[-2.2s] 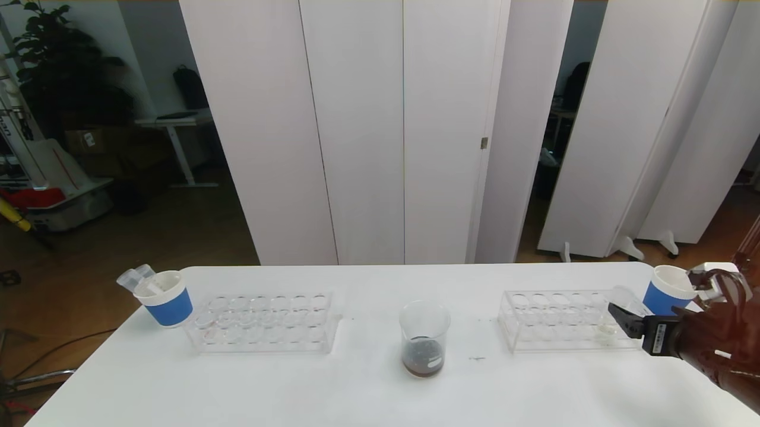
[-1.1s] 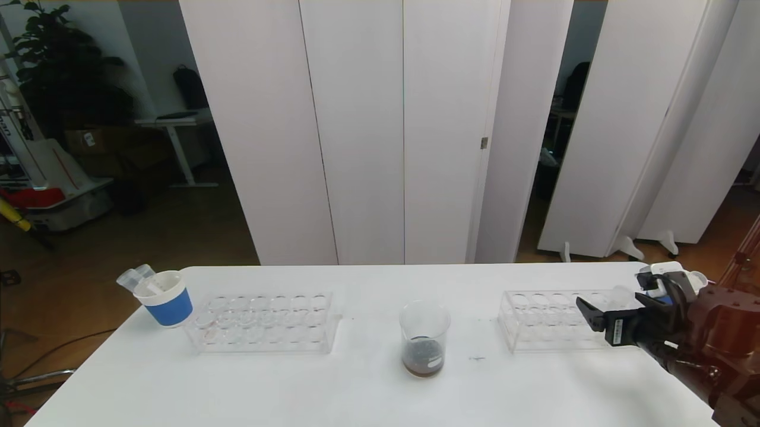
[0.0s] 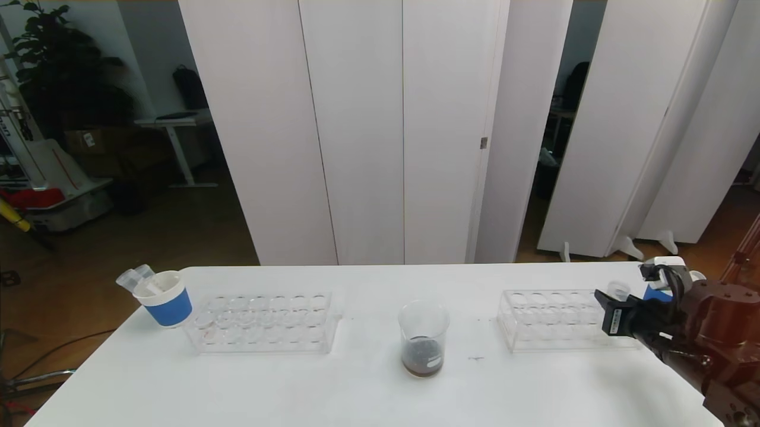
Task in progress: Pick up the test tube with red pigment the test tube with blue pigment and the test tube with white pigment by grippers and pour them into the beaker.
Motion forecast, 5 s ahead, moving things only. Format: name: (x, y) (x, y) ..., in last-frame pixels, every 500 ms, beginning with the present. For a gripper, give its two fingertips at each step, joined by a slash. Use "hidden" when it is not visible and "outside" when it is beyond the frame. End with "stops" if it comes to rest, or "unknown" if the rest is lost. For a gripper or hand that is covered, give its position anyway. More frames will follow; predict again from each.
test tube with white pigment: (610, 312) (617, 293) (630, 254) (622, 195) (581, 170) (529, 171) (484, 183) (457, 200) (448, 214) (447, 235) (439, 232)
black robot gripper: (595, 292)/(620, 292) (602, 272)/(628, 272) (613, 236)/(640, 235) (603, 175)/(630, 175) (563, 152)/(588, 148) (510, 158)/(533, 150) (464, 174)/(483, 161) (435, 196)/(452, 178) (426, 216)/(441, 193) (427, 243)/(435, 218) (421, 239)/(426, 215)

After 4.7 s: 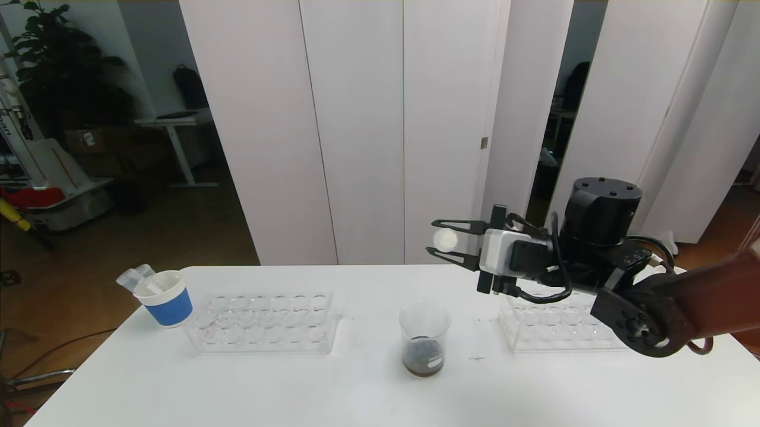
test tube with white pigment: (445, 240) (435, 228) (432, 228) (429, 228) (426, 219) (428, 217) (429, 214) (430, 210) (429, 206) (433, 193) (463, 175)
black robot gripper: (426, 248)/(432, 223) (419, 235)/(423, 211) (414, 237)/(417, 214) (411, 239)/(412, 218) (408, 230)/(410, 210) (409, 228)/(410, 208) (410, 226)/(411, 206) (411, 222)/(412, 202) (409, 218)/(411, 197) (413, 203)/(417, 180) (444, 180)/(455, 157)

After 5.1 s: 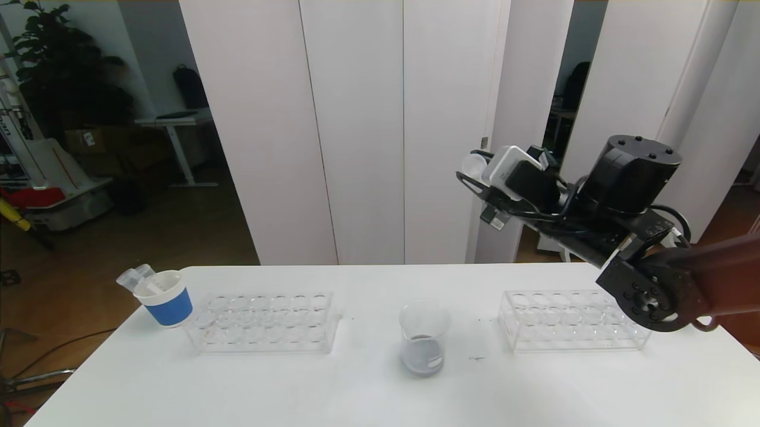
test tube with white pigment: (476, 170) (500, 197) (520, 216) (577, 206) (679, 186) (750, 203) (759, 244) (738, 242) (717, 249) (698, 260) (694, 263)
black robot gripper: (457, 173)/(471, 152) (480, 188)/(504, 176) (503, 202)/(529, 198) (561, 189)/(589, 190) (665, 167)/(695, 170) outside outside (724, 221)/(750, 225) (710, 229)/(736, 234) (691, 240)/(717, 244) (687, 243)/(713, 246)

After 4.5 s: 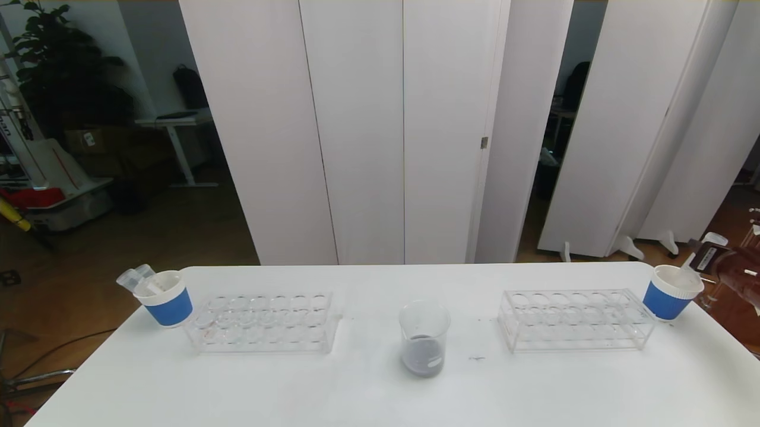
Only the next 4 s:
test tube with white pigment: (697, 261) (694, 263) (690, 265) (670, 275) stops
black robot gripper: (690, 241)/(716, 244) (687, 243)/(713, 247) (683, 245)/(711, 249) (671, 238)/(725, 250) (700, 195)/(748, 207) (753, 140)/(759, 152) outside outside outside

